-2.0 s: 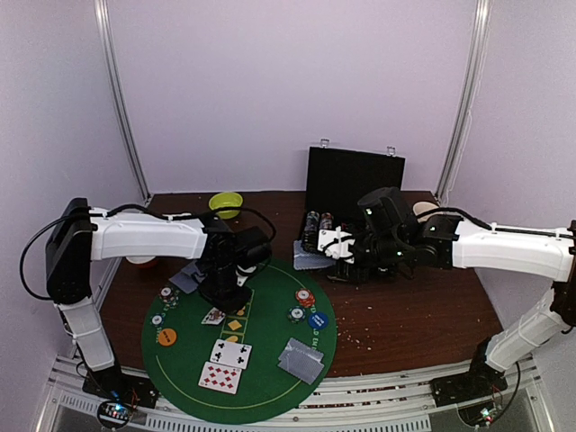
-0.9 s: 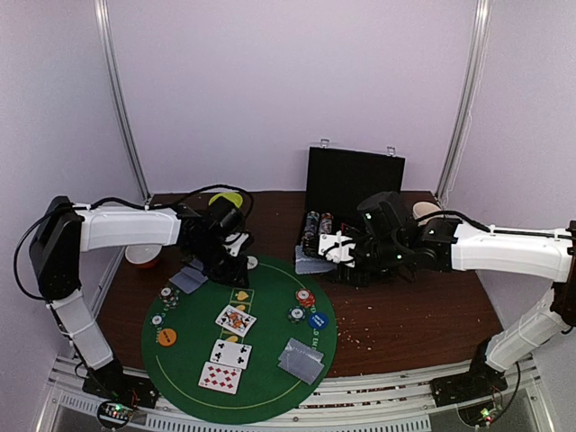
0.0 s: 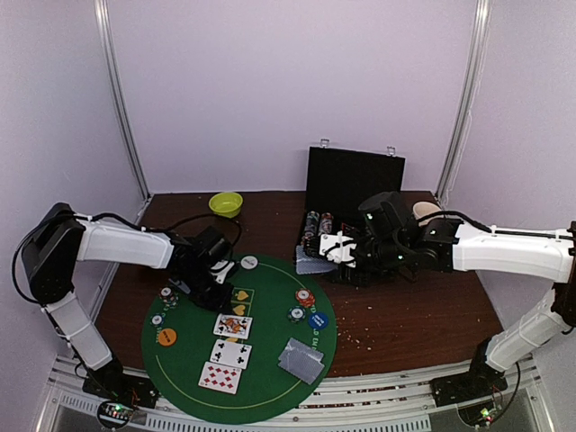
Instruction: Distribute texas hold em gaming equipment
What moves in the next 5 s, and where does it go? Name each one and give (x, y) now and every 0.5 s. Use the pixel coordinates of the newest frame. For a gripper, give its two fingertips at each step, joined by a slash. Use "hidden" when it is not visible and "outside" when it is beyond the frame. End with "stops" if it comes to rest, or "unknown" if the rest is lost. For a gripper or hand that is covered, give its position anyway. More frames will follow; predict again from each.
blue-backed playing card: (313, 259) (313, 259) (313, 259) (313, 259) (313, 259) (313, 259) (307, 259) (299, 259) (267, 270) (242, 295) (238, 305)
left gripper: (223, 311)/(230, 312) (231, 312)/(238, 313) (240, 316)/(247, 317) (248, 315)/(255, 315) (277, 254)/(279, 252) (299, 252)/(300, 247) (295, 259)/(296, 254) (285, 260)/(286, 256) (252, 270)/(253, 267) (228, 294)/(230, 290) (225, 303)/(228, 300)

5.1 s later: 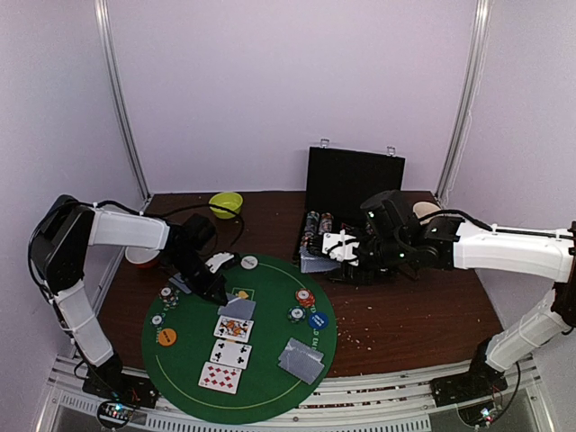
blue-backed playing card: (317, 259) (317, 259) (317, 259) (315, 258) (313, 257) (302, 250) (255, 230) (234, 274) (246, 283) stops
left gripper: (224, 305)/(227, 302) (229, 304)/(233, 302) (260, 238)/(261, 234) (288, 248)/(289, 242) (305, 256)/(306, 252) (289, 250)/(290, 245) (241, 230)/(242, 226) (224, 272)/(227, 268) (236, 279)/(239, 276) stops

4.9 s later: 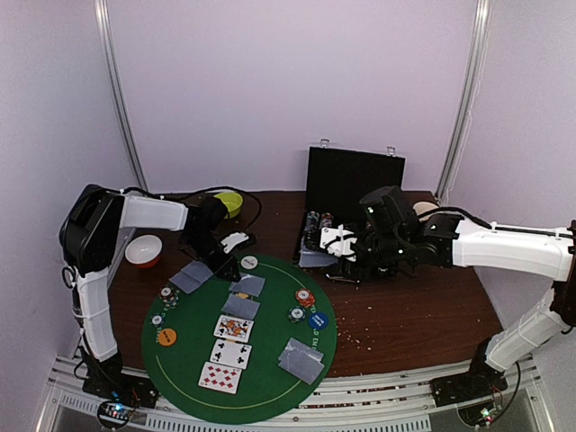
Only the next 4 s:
deck of blue-backed cards: (319, 256) (320, 257) (347, 288) (362, 308) stops
left gripper: (237, 282)/(240, 278) (236, 278)/(241, 275) (217, 237)/(221, 232) (203, 213)/(207, 208) (199, 212)/(202, 206) (187, 214)/(191, 209) (160, 221)/(167, 217) (143, 231)/(152, 228) (142, 246)/(152, 243)
right gripper: (319, 261)/(316, 248) (320, 263)/(317, 250) (349, 294)/(344, 281) (365, 315)/(357, 301) (367, 321)/(356, 302) (384, 304)/(374, 280) (422, 257)/(416, 238) (442, 238)/(440, 222) (436, 261)/(436, 245)

